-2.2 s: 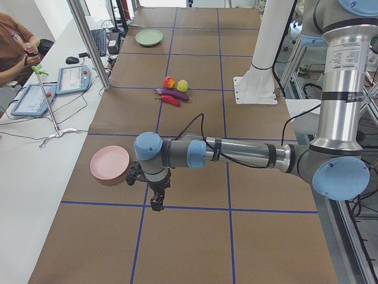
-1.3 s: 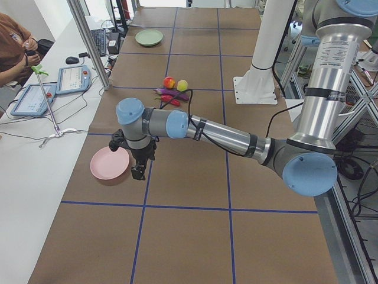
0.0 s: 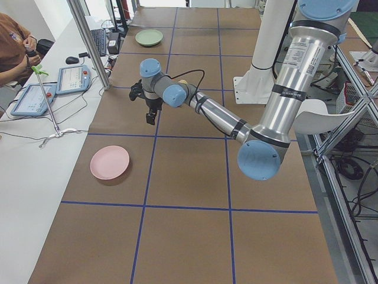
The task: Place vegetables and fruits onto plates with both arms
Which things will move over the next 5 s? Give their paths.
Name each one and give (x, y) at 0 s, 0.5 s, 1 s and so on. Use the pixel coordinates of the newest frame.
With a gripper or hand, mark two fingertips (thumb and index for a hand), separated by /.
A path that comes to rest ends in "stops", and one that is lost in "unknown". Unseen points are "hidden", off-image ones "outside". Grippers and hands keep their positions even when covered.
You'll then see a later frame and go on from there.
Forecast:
red chili pepper: hidden (169, 100) (169, 100) (169, 100) (169, 100) (169, 100) (169, 100) (169, 100) (167, 100) (164, 100) (157, 102)
robot's left gripper: (157, 118)/(161, 105) (161, 109)/(164, 97) (165, 105)/(166, 94) (167, 105)/(169, 95) (168, 105)/(170, 95) (169, 105)/(171, 95) (169, 106)/(171, 96) (170, 106)/(171, 97) (171, 106)/(173, 98) (170, 104)/(171, 99) (161, 102)/(162, 99)
robot's right gripper: (187, 9)/(188, 6) (186, 9)/(187, 7) (184, 10)/(184, 7) (181, 12)/(181, 9) (178, 15)/(179, 12) (175, 19)/(176, 16) (174, 20)/(175, 17) (172, 20)/(173, 17) (170, 22)/(172, 19) (168, 25)/(170, 22) (166, 35)/(168, 32)

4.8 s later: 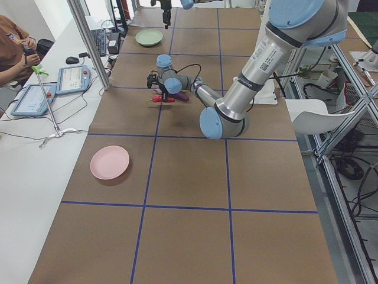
red chili pepper: (162, 99) (146, 108) (129, 116) (115, 128) (104, 144) (98, 155) (102, 159) (105, 159) (107, 159) stops
red pomegranate: hidden hidden hidden (169, 83) (169, 83) (169, 83) (169, 83) (169, 83) (169, 83) (168, 80) (163, 74)
hand on the left: (34, 54)/(40, 57) outside outside outside outside outside outside outside (13, 37)/(21, 43) stops
hand on the right: (25, 40)/(22, 44) (27, 42)/(24, 46) (28, 44)/(26, 48) stops
robot's left gripper: (165, 102)/(165, 99) (152, 103)/(152, 100) (133, 115)/(134, 111) (117, 134)/(118, 130) (106, 149)/(108, 145) (101, 160)/(103, 156) (105, 163)/(107, 159) (107, 164)/(110, 159) (104, 165)/(111, 155) (103, 163)/(110, 153) (110, 144)/(115, 134)
robot's right gripper: (167, 31)/(169, 28) (164, 46)/(166, 41) (161, 61)/(165, 56) (164, 72)/(168, 66) (166, 80)/(170, 74) (168, 83)/(172, 76) (168, 84)/(172, 77) (168, 84)/(172, 77) (167, 84)/(170, 78) (166, 84)/(169, 79) (160, 76)/(163, 72)

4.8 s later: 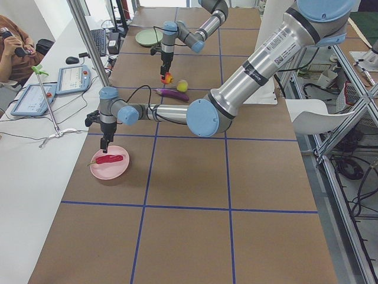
purple eggplant: (173, 94) hidden hidden hidden (173, 94) (173, 94) (173, 94) (171, 93) (168, 93) (164, 92) (155, 92)
red pomegranate: (167, 78) (156, 65) (153, 57) (149, 49) (147, 41) (146, 35) (147, 32) (148, 32) (148, 32) (149, 34) (150, 38)
robot's left gripper: (106, 152)/(112, 142) (128, 119)/(132, 108) (154, 93)/(156, 83) (164, 92)/(165, 82) (166, 93)/(167, 84) (165, 96)/(166, 87) (167, 97)/(168, 88) (168, 97)/(169, 91) (164, 95)/(165, 92) (156, 94)/(157, 90) (151, 93)/(152, 90)
robot's right gripper: (163, 80)/(166, 75) (152, 67)/(156, 63) (148, 57)/(151, 53) (147, 51)/(149, 46) (145, 43)/(147, 37) (144, 37)/(146, 32) (145, 35)/(146, 28) (146, 33)/(147, 27) (147, 34)/(147, 27) (148, 38)/(149, 32) (148, 40)/(149, 32)

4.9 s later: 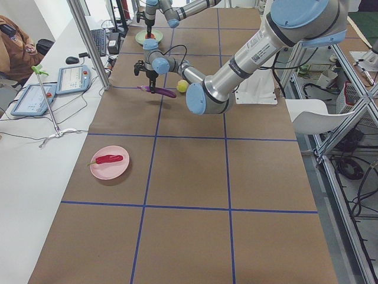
purple eggplant: (158, 91) (146, 94) (134, 96) (120, 105) (104, 120) (88, 136) (94, 148) (101, 159) (102, 165) stops
hand on the right: (28, 46)/(27, 50) (28, 45)/(27, 49) (28, 45)/(27, 49) (28, 45)/(27, 49) (27, 43)/(25, 47) (24, 37)/(21, 42) (24, 39)/(24, 44) (25, 41)/(26, 47) stops
robot's left gripper: (153, 94)/(154, 90) (145, 92)/(146, 88) (130, 95)/(130, 91) (114, 107)/(115, 103) (96, 122)/(98, 119) (81, 137)/(83, 134) (86, 154)/(87, 151) (93, 161)/(95, 159) (92, 163)/(96, 158) (85, 161)/(91, 153) (81, 157)/(87, 148)
robot's right gripper: (149, 40)/(149, 33) (148, 38)/(149, 31) (150, 36)/(151, 31) (153, 46)/(157, 42) (158, 60)/(162, 55) (162, 69)/(167, 64) (164, 71)/(168, 66) (164, 71)/(169, 66) (166, 72)/(170, 67) (172, 79)/(176, 73) (178, 85)/(181, 78)

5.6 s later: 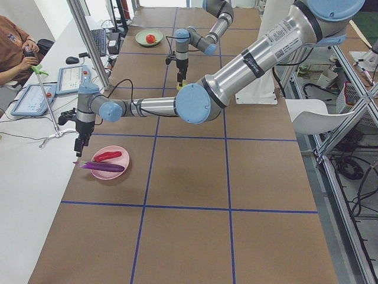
yellow-green peach: (182, 86) (182, 86) (182, 86) (182, 86) (182, 86) (182, 86) (182, 85) (179, 82) (176, 80) (172, 72) (164, 58)
hand on the left: (32, 57)/(38, 61) (22, 50)/(29, 54) (16, 46)/(24, 50) (22, 51)/(33, 55) (27, 60)/(35, 63) (31, 70)/(35, 72) (28, 72)/(33, 74) (23, 75)/(28, 79) (18, 78)/(23, 83) (18, 78)/(22, 84) (24, 72)/(29, 76)
hand on the right: (26, 44)/(25, 49) (24, 47)/(23, 53) (25, 47)/(24, 53) (37, 36)/(41, 41) (53, 28)/(59, 32) (70, 21)/(76, 23) (68, 24)/(75, 25) (59, 32)/(66, 34) (51, 39)/(57, 43) (44, 46)/(49, 50) (40, 52)/(44, 57)
robot's left gripper: (79, 156)/(86, 146) (79, 157)/(86, 147) (79, 157)/(86, 147) (79, 157)/(86, 147) (79, 157)/(86, 147) (79, 157)/(86, 147) (79, 157)/(86, 147) (79, 157)/(86, 147) (79, 155)/(86, 146) (90, 146)/(97, 135) (114, 147)/(120, 134)
robot's right gripper: (180, 87)/(184, 80) (181, 88)/(184, 81) (181, 88)/(184, 82) (181, 88)/(184, 82) (181, 88)/(184, 82) (181, 89)/(184, 83) (181, 90)/(184, 84) (180, 91)/(183, 86) (178, 87)/(181, 82) (171, 77)/(174, 72) (164, 64)/(166, 57)

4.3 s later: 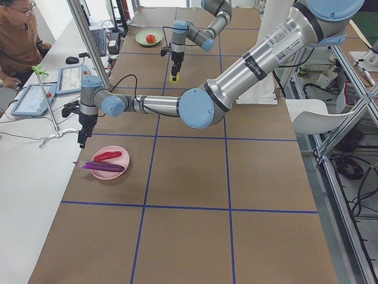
yellow-green peach: (175, 78) (167, 63) (159, 48) (155, 35) (153, 24) (152, 19) (153, 25) (152, 28) stops
hand on the left: (15, 80)/(20, 86) (22, 74)/(27, 79) (28, 68)/(34, 71) (31, 66)/(36, 68) (29, 67)/(35, 69) stops
hand on the right: (46, 44)/(51, 48) (42, 50)/(46, 54) (38, 56)/(41, 61) (35, 59)/(38, 64) outside outside outside outside outside outside outside
robot's left gripper: (82, 149)/(89, 138) (107, 147)/(114, 135) (118, 148)/(124, 135) (121, 157)/(128, 143) (122, 157)/(129, 143) (118, 161)/(127, 146) (115, 162)/(126, 147) (115, 162)/(126, 148) (115, 162)/(126, 148) (115, 162)/(125, 148) (120, 163)/(131, 149)
robot's right gripper: (174, 82)/(177, 77) (166, 69)/(169, 63) (159, 54)/(160, 47) (153, 36)/(153, 29) (152, 22)/(150, 16) (154, 23)/(152, 18) (156, 30)/(153, 25) (155, 33)/(152, 27) (151, 32)/(149, 26) (151, 23)/(150, 17) (162, 10)/(162, 4)

